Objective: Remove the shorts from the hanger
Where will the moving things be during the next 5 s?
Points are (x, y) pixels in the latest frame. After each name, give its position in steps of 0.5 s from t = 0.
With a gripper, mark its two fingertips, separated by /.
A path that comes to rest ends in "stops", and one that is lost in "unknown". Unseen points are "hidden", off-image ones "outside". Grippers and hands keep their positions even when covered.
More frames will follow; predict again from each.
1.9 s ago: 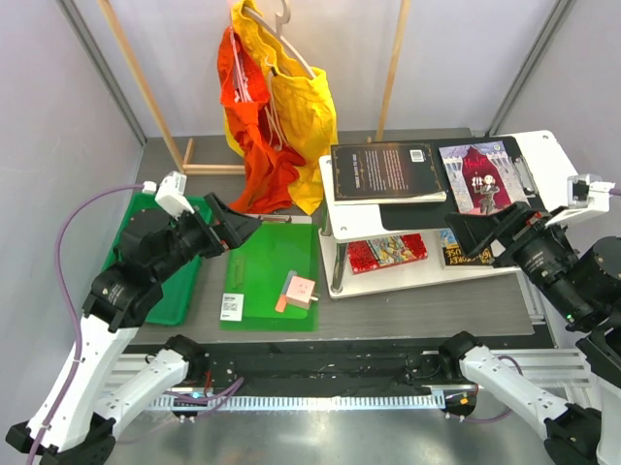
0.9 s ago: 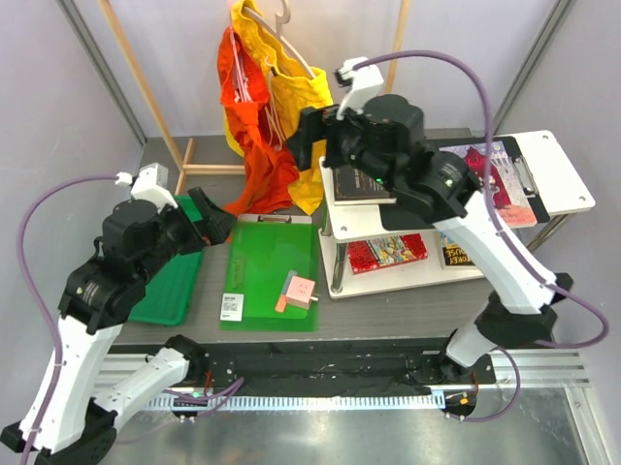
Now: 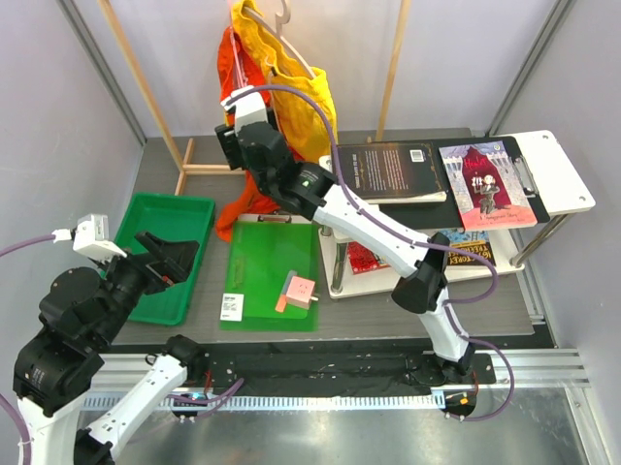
orange shorts: (250, 143) (250, 143) (249, 143) (244, 139) (233, 132) (198, 107) (199, 125) (207, 142) (224, 175) (220, 170) (220, 177)
pink wire hanger: (238, 66) (238, 66) (236, 66) (226, 68) (216, 64) (202, 43) (201, 41) (194, 57) (190, 101) (181, 89) (176, 99)
dark paperback book: (387, 172) (387, 172) (387, 172) (387, 172) (393, 168) (399, 168) (406, 171) (407, 171) (411, 175) stops
pink illustrated book: (487, 186) (487, 186) (487, 186) (487, 186) (488, 186) (493, 184) (500, 178) (501, 178) stops
black clipboard: (458, 183) (458, 183) (458, 183) (458, 183) (458, 183) (461, 183) (469, 181) (470, 181) (474, 182) stops
robot's left gripper: (165, 250)/(197, 240) (167, 250)/(196, 241) (167, 249)/(195, 241) (169, 249)/(197, 241) (170, 249)/(197, 241) (170, 249)/(197, 241) (168, 249)/(195, 240) (173, 231)/(203, 221) (180, 186)/(212, 174) (174, 115)/(206, 97) (156, 82)/(177, 67)
robot's right gripper: (232, 143)/(259, 132) (239, 125)/(255, 121) (242, 125)/(248, 124) (229, 126)/(233, 125) (223, 114)/(226, 115) (217, 101)/(219, 103) (224, 104)/(225, 105) (225, 123)/(226, 124) (232, 160)/(234, 160) (231, 152)/(233, 151) (230, 158)/(233, 156)

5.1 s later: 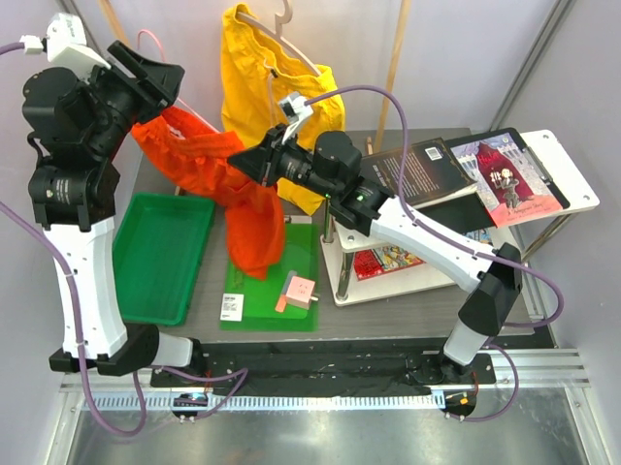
orange shorts: (221, 181) (221, 183) (220, 185) (219, 186) (228, 183) (234, 176) (229, 177) (218, 178) (217, 180) (230, 185) (251, 215)
pink wire hanger: (175, 105) (175, 101) (175, 102) (176, 103) (177, 99) (166, 90) (154, 89) (147, 92) (135, 95) (109, 97) (114, 83)
robot's left gripper: (162, 78)/(179, 67) (162, 80)/(180, 74) (168, 67)/(180, 65) (174, 67)/(178, 67) (173, 65)/(173, 65) (150, 53)/(150, 53) (129, 53)/(129, 53) (117, 53)/(117, 53) (101, 62)/(101, 62) (52, 60)/(52, 60) (47, 53)/(47, 53)
robot's right gripper: (230, 158)/(233, 157) (233, 157)/(235, 155) (233, 159)/(235, 157) (232, 160)/(234, 159) (237, 153)/(241, 150) (239, 152)/(268, 134) (254, 160)/(279, 139) (249, 159)/(262, 149) (262, 162)/(262, 162) (294, 162)/(295, 162) (235, 143)/(235, 143)

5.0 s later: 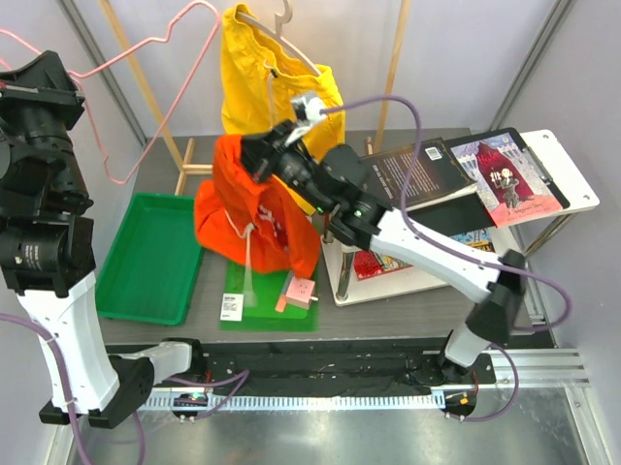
orange shorts: (252, 217) (224, 201) (199, 219) (194, 245) (195, 249) (197, 251) stops
pink wire hanger: (115, 82) (113, 115) (105, 141) (107, 144) (110, 154) (122, 149) (135, 140) (170, 158) (193, 179) (205, 180) (253, 181)
robot's left gripper: (46, 52)/(46, 52) outside (14, 84)/(14, 84) (21, 87)/(21, 87) (25, 98)/(25, 98) (55, 95)/(55, 95) (83, 91)/(83, 91) (145, 120)/(145, 120) (182, 130)/(182, 130) (202, 130)/(202, 130) (183, 134)/(208, 133)
robot's right gripper: (229, 138)/(229, 138) (170, 95)/(170, 95) (149, 155)/(150, 155) (152, 190)/(152, 190) (151, 225)/(153, 224) (156, 240)/(185, 221) (182, 215)/(217, 195) (258, 219)/(293, 192) (276, 199)/(311, 174) (261, 211)/(281, 196) (261, 212)/(273, 204)

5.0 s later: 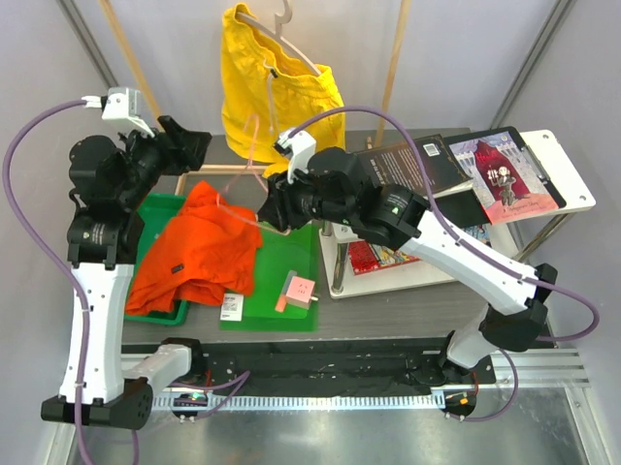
orange shorts: (194, 254) (194, 254) (194, 254) (194, 254) (196, 253) (200, 248) (191, 245) (182, 247) stops
pink wire hanger: (249, 184) (292, 139) (318, 116) (337, 109) (336, 112) (333, 116) (331, 115) (327, 117) (324, 118) stops
robot's left gripper: (183, 134)/(208, 133) (172, 201)/(205, 190) (204, 236)/(241, 234) (222, 236)/(254, 239) (233, 234)/(242, 235) (219, 219)/(219, 219) (133, 172)/(133, 172) (111, 196)/(111, 196) (127, 248)/(148, 232) (169, 242)/(201, 227) (202, 267)/(228, 258)
robot's right gripper: (262, 212)/(273, 204) (289, 176)/(303, 168) (331, 160)/(346, 152) (340, 160)/(356, 152) (339, 161)/(355, 153) (339, 166)/(354, 157) (339, 165)/(354, 156) (336, 167)/(351, 158) stops

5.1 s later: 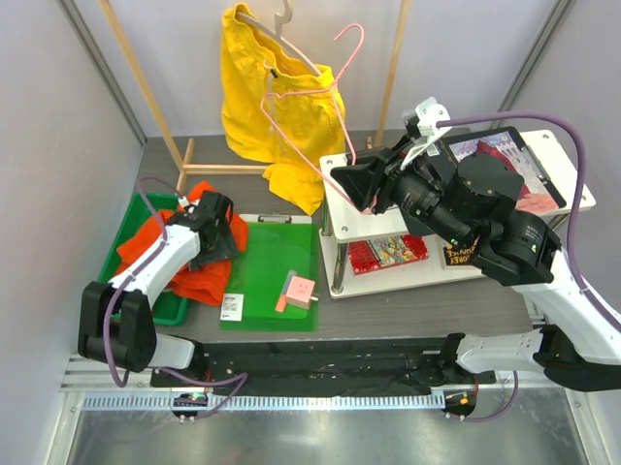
orange shorts: (184, 248) (181, 247) (168, 245) (161, 247) (158, 247) (152, 247) (153, 248) (157, 254) stops
pink wire hanger: (322, 120) (324, 120) (325, 120) (323, 121) (320, 123) (315, 123) (311, 125) stops
robot's left gripper: (202, 267)/(227, 258) (209, 263)/(209, 263) (140, 225)/(140, 225) (126, 258)/(126, 258) (122, 272)/(132, 248) (157, 212)/(160, 205) (172, 252)/(172, 251) (125, 259)/(135, 233) (91, 290)/(100, 261) (111, 275)/(113, 268) (133, 265)/(133, 265)

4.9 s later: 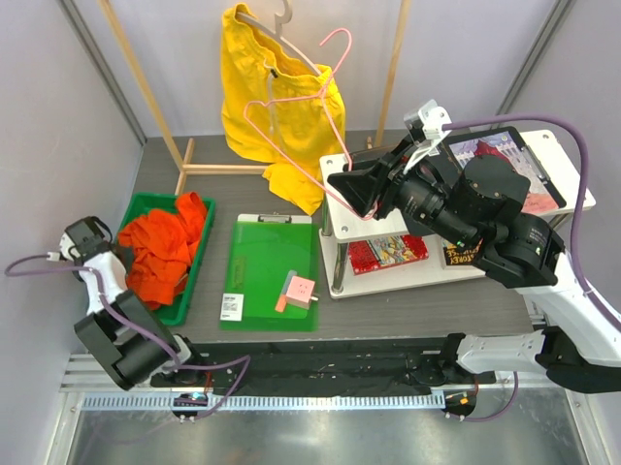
pink wire hanger: (310, 125) (310, 127) (298, 132) (284, 139) (273, 144) (275, 137) (276, 140) (253, 120) (233, 89) (227, 74) (226, 69)
robot's left gripper: (129, 264)/(129, 264) (142, 293)/(143, 273) (125, 275)/(127, 240) (178, 202)/(193, 178) (261, 169)/(270, 161) (296, 162)/(307, 156) (311, 162)/(313, 161) (285, 144)/(285, 144) (259, 116)/(259, 116) (249, 95)/(249, 95) (253, 89)/(253, 89)
robot's right gripper: (331, 176)/(343, 166) (329, 176)/(342, 167) (309, 181)/(322, 171) (296, 182)/(308, 171) (288, 198)/(299, 187) (292, 194)/(304, 182) (294, 199)/(305, 187) (309, 194)/(345, 173) (376, 178)/(414, 162) (383, 181)/(422, 164) (387, 181)/(426, 164)

